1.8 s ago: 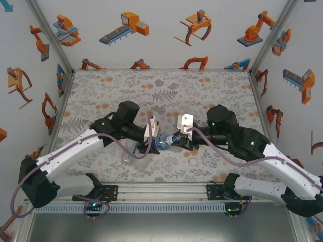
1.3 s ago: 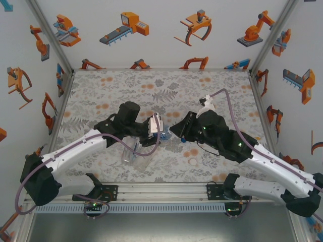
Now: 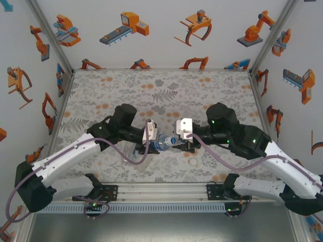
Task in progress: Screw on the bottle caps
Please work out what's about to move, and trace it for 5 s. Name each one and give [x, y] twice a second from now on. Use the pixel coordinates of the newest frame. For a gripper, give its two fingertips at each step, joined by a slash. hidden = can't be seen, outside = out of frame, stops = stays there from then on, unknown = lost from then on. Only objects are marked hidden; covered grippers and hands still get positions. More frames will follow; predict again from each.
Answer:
blue-label bottle: [158, 144] [158, 143] [159, 139] [161, 135] [161, 136] [160, 139] [159, 141] [159, 141] [158, 142] [159, 139] [160, 136]
white and blue cap: [172, 141] [171, 139] [172, 134] [172, 128] [172, 129] [173, 133] [174, 137] [173, 137] [173, 138] [172, 133] [172, 128]
robot's left gripper: [165, 139]/[163, 151] [165, 140]/[162, 152] [165, 133]/[165, 144] [167, 130]/[167, 141] [169, 129]/[169, 141] [167, 132]/[166, 144] [167, 136]/[165, 147] [166, 137]/[165, 148] [166, 137]/[164, 149] [166, 130]/[166, 141] [167, 127]/[168, 138]
robot's right gripper: [169, 144]/[169, 132] [166, 144]/[166, 136] [172, 123]/[174, 121] [178, 118]/[182, 120] [174, 112]/[183, 107] [171, 134]/[174, 121] [171, 140]/[171, 126] [169, 143]/[168, 131] [166, 141]/[166, 133] [170, 121]/[175, 119] [176, 115]/[181, 117]

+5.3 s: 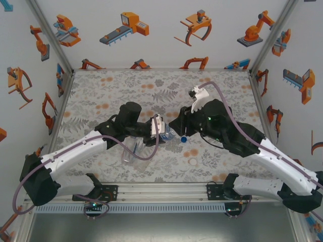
blue-label bottle: [161, 135] [159, 141] [158, 143] [158, 143] [158, 140] [159, 138] [159, 142] [159, 145] [159, 147] [159, 146] [163, 139]
white and blue cap: [172, 125] [173, 137] [172, 140] [172, 140] [172, 136] [172, 133] [172, 137] [173, 140] [172, 142] [173, 141] [175, 132]
robot's left gripper: [169, 129]/[169, 140] [167, 136]/[165, 148] [166, 139]/[164, 150] [166, 139]/[164, 150] [166, 136]/[165, 147] [168, 131]/[168, 142] [168, 135]/[167, 146] [169, 143]/[165, 154] [168, 145]/[164, 156] [168, 145]/[164, 156] [171, 131]/[171, 142]
robot's right gripper: [171, 114]/[178, 111] [172, 134]/[173, 124] [169, 146]/[168, 136] [168, 144]/[167, 133] [167, 133]/[170, 126] [177, 119]/[181, 121] [173, 122]/[181, 113] [171, 148]/[170, 135] [169, 146]/[168, 135] [167, 145]/[167, 136] [179, 117]/[184, 117]

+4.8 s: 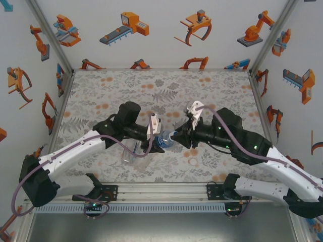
blue-label bottle: [161, 141] [165, 135] [165, 134] [162, 140] [161, 140] [162, 135] [164, 130] [163, 130] [161, 137] [160, 142] [160, 142]
white and blue cap: [174, 136] [176, 126] [177, 126] [176, 136] [175, 136] [175, 129] [175, 123] [175, 123] [175, 132] [174, 138] [173, 138]
robot's left gripper: [170, 138]/[168, 149] [172, 127]/[172, 138] [172, 129]/[171, 141] [170, 136]/[167, 148] [169, 138]/[166, 150] [169, 135]/[167, 146] [169, 123]/[170, 134] [170, 120]/[172, 131] [169, 134]/[167, 145] [167, 138]/[164, 149] [167, 139]/[164, 150]
robot's right gripper: [170, 129]/[174, 123] [183, 112]/[188, 114] [179, 115]/[188, 106] [173, 144]/[174, 129] [170, 144]/[169, 134] [169, 136]/[171, 128] [178, 112]/[183, 113] [176, 109]/[184, 109] [173, 129]/[178, 116] [170, 143]/[170, 130] [168, 143]/[168, 135]

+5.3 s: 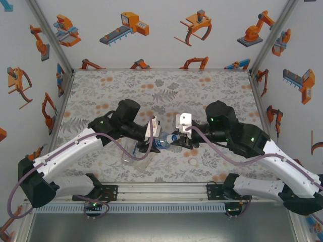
blue-label bottle: [159, 142] [161, 135] [166, 128] [178, 113] [184, 98] [186, 92] stops
white and blue cap: [173, 138] [172, 130] [175, 122] [184, 106] hidden hidden hidden [187, 83] stops
robot's left gripper: [167, 138]/[164, 150] [169, 130]/[168, 141] [167, 122]/[169, 142] [153, 114]/[160, 133] [136, 109]/[149, 119] [130, 113]/[146, 117] [127, 115]/[142, 116] [128, 120]/[142, 120] [140, 128]/[153, 132] [140, 140]/[154, 147] [145, 146]/[157, 153]
robot's right gripper: [167, 140]/[168, 132] [173, 118]/[179, 118] [177, 112]/[183, 113] [185, 96]/[191, 97] [186, 79]/[192, 79] [184, 76]/[190, 75] [184, 77]/[191, 76] [183, 76]/[192, 74] [190, 78]/[199, 78] [197, 92]/[207, 92] [200, 102]/[209, 102]

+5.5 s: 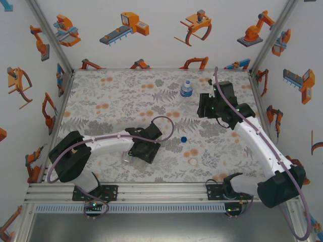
green-label clear bottle: [148, 154] [148, 146] [144, 128] [148, 122] [150, 119] [147, 119] [142, 119] [137, 120] stops
white cap: [193, 162] [193, 162] [193, 162] [193, 162] [193, 162] [188, 159] [181, 156] [174, 153] stops
robot's left gripper: [146, 150]/[155, 155] [147, 144]/[155, 149] [143, 127]/[151, 131] [148, 120]/[155, 126] [149, 115]/[156, 122] [148, 114]/[155, 121] [146, 114]/[154, 121] [134, 117]/[142, 123] stops
robot's right gripper: [200, 103]/[209, 103] [198, 103]/[211, 103] [195, 113]/[213, 113] [195, 139]/[207, 141] [190, 153]/[201, 154] [189, 152]/[197, 153] [186, 151]/[193, 151] [168, 143]/[175, 142] stops

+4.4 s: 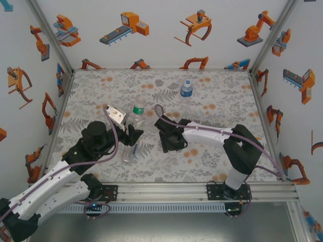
green-label clear bottle: [136, 121] [136, 121] [137, 121] [138, 121] [139, 121] [139, 120] [139, 120] [139, 120] [140, 121] [147, 128] [148, 135]
white cap: [173, 152] [173, 152] [173, 154] [175, 155] [178, 156] [178, 156] [178, 156] [178, 156] [178, 154] hidden hidden
robot's left gripper: [133, 118]/[142, 124] [134, 118]/[142, 124] [135, 118]/[143, 124] [136, 118]/[144, 124] [137, 118]/[145, 124] [138, 118]/[146, 124] [137, 118]/[146, 124] [138, 118]/[146, 124] [139, 119]/[147, 125] [147, 124]/[153, 133] [149, 129]/[152, 141]
robot's right gripper: [165, 143]/[174, 142] [166, 145]/[175, 143] [168, 147]/[175, 145] [169, 146]/[173, 146] [178, 146]/[186, 147] [171, 144]/[180, 143] [172, 146]/[180, 145] [173, 148]/[180, 147] [173, 146]/[180, 144] [176, 132]/[183, 129] [177, 133]/[181, 125]

